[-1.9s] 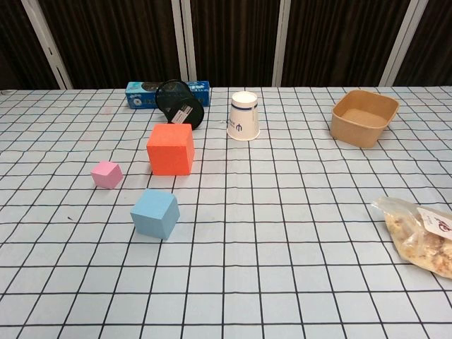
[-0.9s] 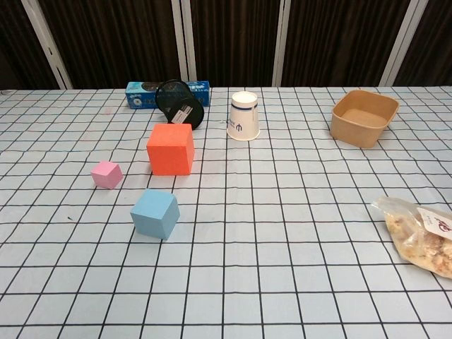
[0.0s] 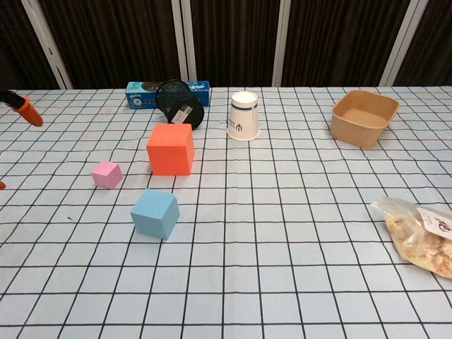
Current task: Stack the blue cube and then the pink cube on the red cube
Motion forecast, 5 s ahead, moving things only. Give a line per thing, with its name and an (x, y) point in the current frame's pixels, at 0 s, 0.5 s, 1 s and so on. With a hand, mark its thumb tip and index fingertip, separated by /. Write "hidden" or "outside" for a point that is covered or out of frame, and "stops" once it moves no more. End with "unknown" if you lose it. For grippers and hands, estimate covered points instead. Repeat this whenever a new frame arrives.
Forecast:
light blue cube: (155, 214) (155, 214) (155, 214) (155, 214) (155, 214) (155, 214) (154, 213) (152, 197) (147, 150) (141, 109) (155, 113)
robot hand with orange fingertips: (4, 186)/(40, 124) (104, 200)/(135, 145) (132, 209)/(156, 165) (137, 219)/(162, 176) (142, 225)/(164, 186) (145, 226)/(163, 192) (145, 222)/(161, 192) (143, 205)/(158, 176) (137, 156)/(149, 128) (135, 113)/(140, 88) (151, 116)/(155, 95)

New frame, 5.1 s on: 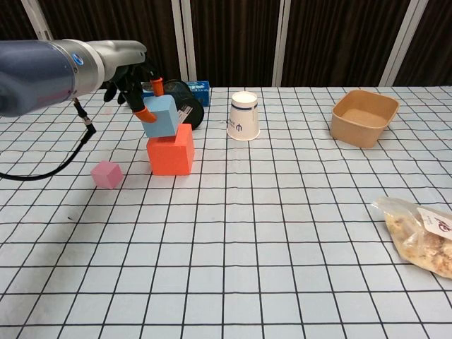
light blue cube: (159, 116) (158, 117) (157, 119) (161, 119) (165, 119) (165, 120) (166, 123) (167, 119) (166, 118) (167, 121) (167, 122)
robot hand with orange fingertips: (155, 119)/(159, 97) (155, 119)/(159, 97) (155, 122)/(158, 99) (160, 122)/(162, 100) (163, 123)/(165, 100) (163, 124)/(166, 101) (164, 127)/(167, 105) (164, 121)/(169, 102) (163, 119)/(169, 100) (165, 122)/(170, 103) (165, 124)/(169, 105)

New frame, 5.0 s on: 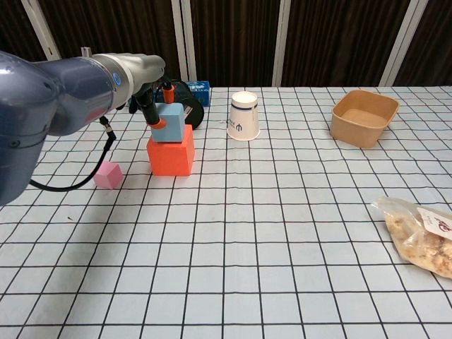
robot hand with orange fingertips: (165, 124)/(169, 105) (163, 125)/(167, 104) (157, 126)/(165, 97) (145, 112)/(155, 78) (50, 134)/(71, 100) (71, 175)/(89, 145) (94, 179)/(111, 153) (91, 173)/(111, 151) (90, 171)/(110, 151) (97, 174)/(115, 156) (100, 180)/(117, 162)

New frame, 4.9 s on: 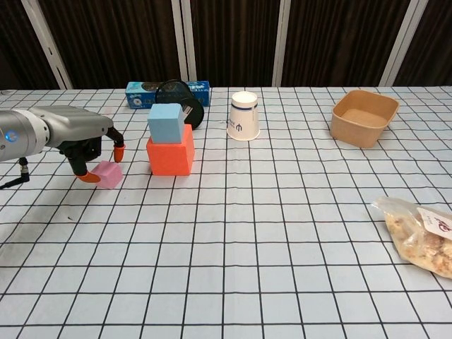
small pink cube: (107, 175) (107, 175) (106, 175) (104, 168) (107, 145) (121, 89) (137, 81) (148, 90) (151, 94) (157, 96) (157, 98)
robot hand with orange fingertips: (100, 179)/(117, 162) (100, 180)/(116, 163) (100, 179)/(113, 165) (99, 171)/(111, 157) (101, 147)/(112, 132) (117, 91)/(123, 74) (137, 82)/(140, 65) (148, 92)/(150, 76) (151, 96)/(153, 80) (157, 99)/(159, 83) (158, 101)/(160, 84)

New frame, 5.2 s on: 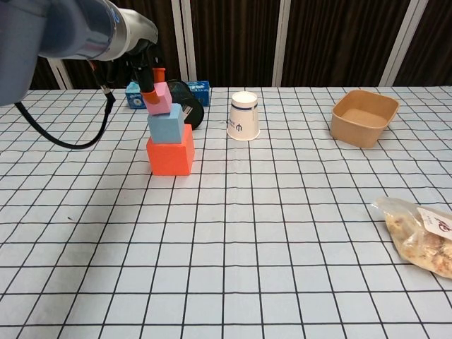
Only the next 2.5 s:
robot hand with orange fingertips: (157, 101)/(159, 85) (158, 104)/(161, 89) (160, 105)/(162, 88) (159, 98)/(164, 86) (126, 59)/(133, 47) (19, 45)/(25, 9)

